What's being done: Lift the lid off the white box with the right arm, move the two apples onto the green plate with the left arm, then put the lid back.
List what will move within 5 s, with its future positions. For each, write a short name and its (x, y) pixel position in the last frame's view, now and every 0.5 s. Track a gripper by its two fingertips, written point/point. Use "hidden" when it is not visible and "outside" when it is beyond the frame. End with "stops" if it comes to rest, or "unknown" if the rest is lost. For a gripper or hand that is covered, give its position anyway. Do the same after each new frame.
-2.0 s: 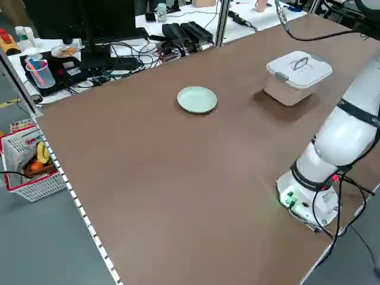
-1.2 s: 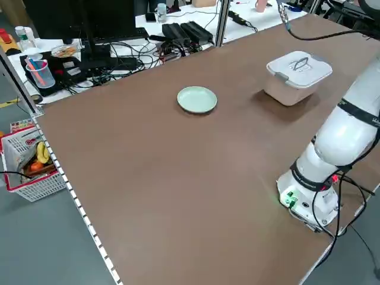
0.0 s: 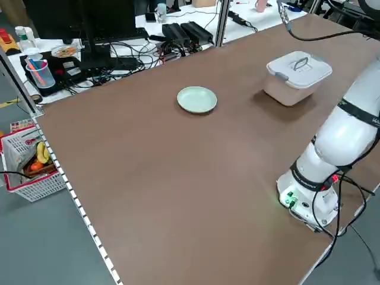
white box lid with grey handle: (299, 69) (299, 69) (299, 69) (299, 69) (299, 69) (299, 69) (299, 69) (299, 69) (304, 58) (307, 46) (311, 32)
right gripper: outside (299, 19)/(313, 27) (298, 34)/(313, 41) (297, 49)/(312, 56) (296, 52)/(311, 59) (296, 53)/(309, 60) (299, 57)/(306, 61) (301, 61)/(303, 62) (306, 50)/(308, 51) (310, 37)/(312, 38) (313, 23)/(315, 25)

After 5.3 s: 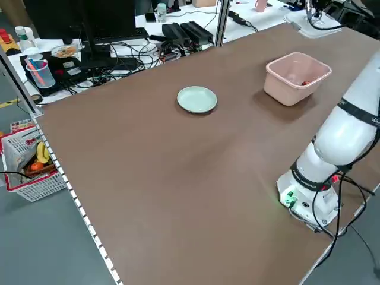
white box lid with grey handle: (313, 24) (316, 24) (318, 25) hidden hidden hidden hidden hidden (327, 27) stops
red-yellow apple: (306, 87) (306, 87) (306, 87) (306, 87) (306, 87) (305, 87) (305, 86) (292, 75) (275, 60) (244, 67) (206, 88)
left gripper: outside outside (300, 66)/(309, 61) (300, 73)/(312, 69) (301, 80)/(313, 76) (301, 83)/(312, 79) (301, 86)/(312, 83) (287, 74)/(298, 73) (269, 60)/(281, 59) (238, 66)/(251, 66) (199, 87)/(213, 86)
right gripper: (315, 15)/(317, 17) (317, 16)/(320, 17) (320, 16)/(323, 18) (323, 17)/(325, 19) (325, 18)/(327, 19) stops

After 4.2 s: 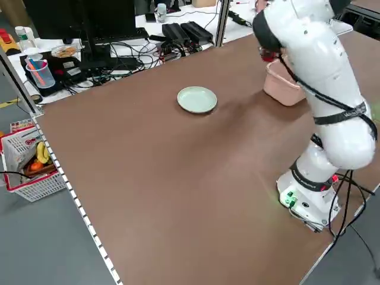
red-yellow apple: (268, 55) (229, 76) (190, 97) stops
left gripper: (262, 54)/(274, 54) (223, 75)/(236, 74) (183, 95)/(198, 94) (183, 94)/(198, 94) (206, 83)/(221, 82) (234, 68)/(249, 67) (263, 53)/(278, 53) (278, 61)/(292, 60) (289, 75)/(303, 73) (295, 84)/(308, 81) (293, 86)/(306, 84)

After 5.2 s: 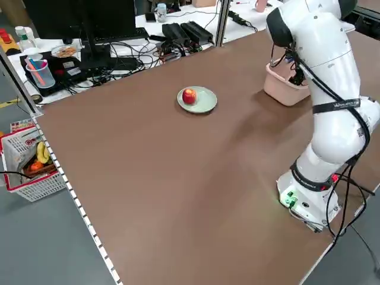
white box lid with grey handle: (328, 27) (328, 27) (328, 27) (327, 28) (324, 31) (321, 39) (316, 49) (310, 54) (306, 59) (303, 63) (301, 66)
dark red apple: hidden hidden hidden (284, 75) (260, 60) (239, 57) (221, 63) (213, 70) (207, 78) (204, 87) (202, 93)
left gripper: (292, 86)/(305, 85) (290, 84)/(303, 83) (288, 82)/(301, 81) (278, 74)/(291, 74) (255, 58)/(267, 58) (233, 55)/(246, 55) (216, 60)/(229, 60) (207, 67)/(220, 66) (201, 75)/(215, 74) (198, 85)/(211, 83) (195, 89)/(209, 87)
right gripper: (327, 20)/(329, 21) (327, 20)/(329, 21) (327, 20)/(329, 21) (326, 21)/(328, 22) (324, 24)/(327, 25) (322, 31)/(324, 32) (318, 40)/(320, 41) (312, 46)/(314, 47) (308, 51)/(310, 52) (305, 55)/(308, 56) (304, 58)/(306, 59)

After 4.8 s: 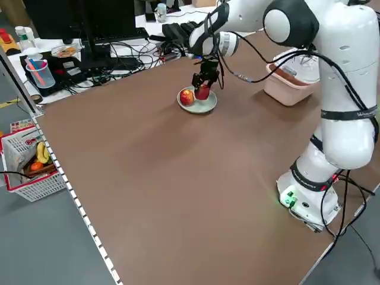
left gripper: (196, 90)/(209, 88) (195, 87)/(208, 84) (193, 83)/(208, 80) (194, 70)/(209, 67) (198, 44)/(214, 41) (202, 18)/(219, 15) (209, 11)/(227, 9) (210, 11)/(229, 8) (211, 12)/(229, 9) stops
right gripper: (304, 58)/(306, 59) (303, 59)/(305, 60) (302, 60)/(305, 62) (302, 61)/(304, 62) (302, 62)/(304, 63) (302, 62)/(304, 63) (299, 62)/(305, 64) (298, 52)/(307, 56) (298, 40)/(308, 45) (297, 28)/(310, 34) outside

